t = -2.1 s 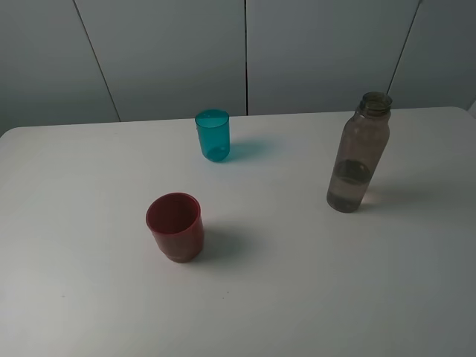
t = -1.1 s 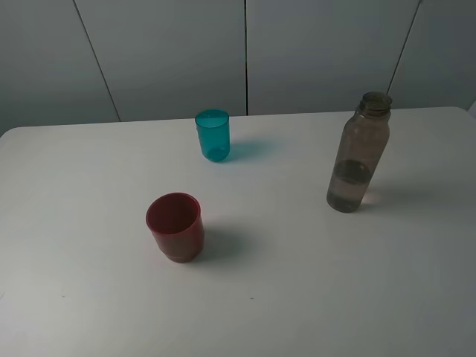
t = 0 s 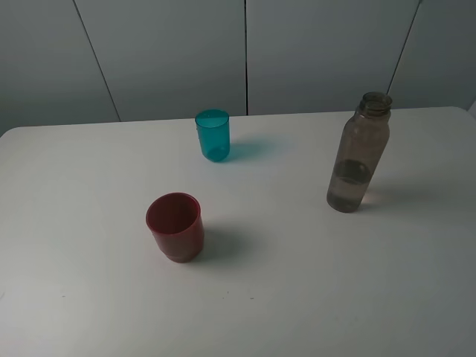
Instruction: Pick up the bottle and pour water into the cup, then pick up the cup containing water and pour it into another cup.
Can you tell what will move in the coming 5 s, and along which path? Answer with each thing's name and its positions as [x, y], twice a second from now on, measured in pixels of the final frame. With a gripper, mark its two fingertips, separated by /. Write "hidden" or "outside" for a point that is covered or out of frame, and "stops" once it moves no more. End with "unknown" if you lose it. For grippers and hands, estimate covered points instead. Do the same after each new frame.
black robot gripper: outside outside [396, 159]/[396, 151] [355, 202]/[357, 195] [348, 214]/[353, 208] [347, 219]/[356, 211] [337, 201]/[369, 196] [334, 188]/[379, 185] [327, 180]/[377, 171] [323, 173]/[374, 163] [323, 170]/[374, 161]

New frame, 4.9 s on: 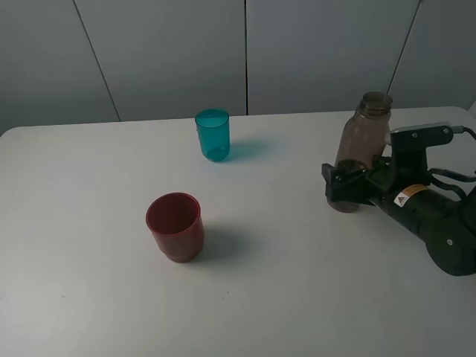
smoky transparent bottle: [359, 152] [359, 152] [359, 152] [359, 152] [359, 152] [360, 152] [360, 151] [364, 123] [346, 82] [308, 69] [273, 72]
black robot gripper: [323, 170]/[373, 161] [326, 168]/[376, 161] [323, 169]/[374, 161] [321, 170]/[372, 162] [319, 170]/[370, 163] [323, 170]/[369, 163] [327, 170]/[368, 163] [328, 144]/[368, 140] [312, 106]/[351, 103] [284, 93]/[321, 88] [260, 96]/[295, 86]

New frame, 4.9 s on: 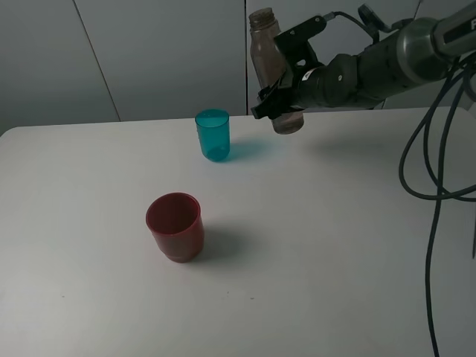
smoky transparent bottle: [275, 71] [263, 76] [254, 73] [255, 73] [261, 77] [266, 81] [265, 80] stops
black robot gripper: [261, 95]/[296, 86] [255, 101]/[287, 85] [252, 99]/[280, 78] [257, 98]/[279, 72] [267, 101]/[281, 70] [274, 104]/[283, 68] [274, 102]/[280, 64] [273, 100]/[276, 62] [272, 99]/[271, 60] [274, 95]/[269, 57] [276, 94]/[268, 57]

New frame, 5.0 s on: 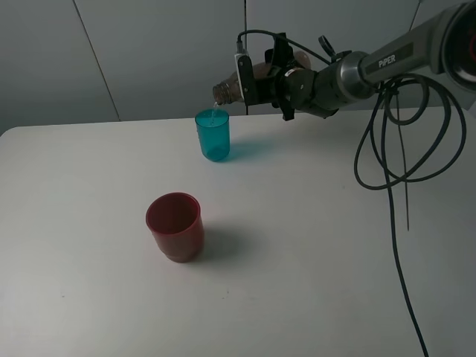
smoky transparent bottle: [263, 77] [263, 75] [263, 74] [260, 69] [258, 68] [255, 66] [252, 65] [249, 62] [248, 60] [247, 70] [269, 69]
black robot gripper: [276, 94]/[268, 57] [277, 91]/[268, 54] [277, 89]/[267, 53] [275, 85]/[262, 49] [274, 83]/[259, 49] [273, 80]/[255, 49] [272, 78]/[251, 48] [269, 75]/[247, 46] [268, 72]/[246, 44] [264, 85]/[249, 50] [275, 91]/[283, 62]

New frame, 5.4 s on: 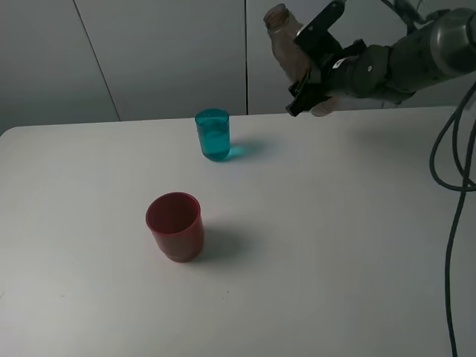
smoky transparent bottle: [300, 60] [346, 64] [341, 83] [339, 90] [338, 96] stops
black robot gripper: [293, 89]/[326, 72] [320, 86]/[356, 85] [316, 103]/[350, 103] [313, 109]/[351, 108] [309, 115]/[353, 113] [317, 125]/[361, 119] [307, 145]/[350, 126] [257, 155]/[299, 125] [219, 151]/[260, 122] [208, 151]/[247, 125] [201, 153]/[239, 128]

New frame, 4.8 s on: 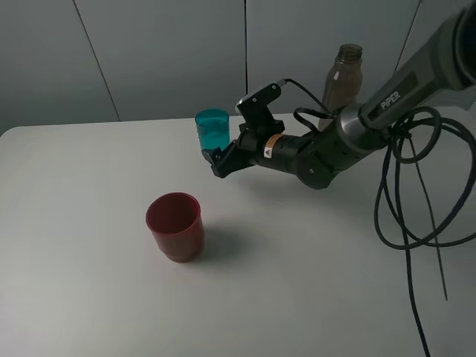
teal transparent cup: [213, 135] [213, 135] [213, 135] [213, 135] [213, 135] [213, 135] [213, 135] [214, 135] [212, 135] [208, 133] [208, 123]
black robot gripper: [203, 153]/[242, 127] [197, 148]/[235, 125] [192, 145]/[230, 123] [190, 144]/[229, 123] [188, 142]/[228, 123] [187, 140]/[227, 123] [188, 139]/[227, 123] [190, 137]/[227, 124] [191, 136]/[223, 125] [186, 137]/[219, 121] [185, 132]/[222, 114]

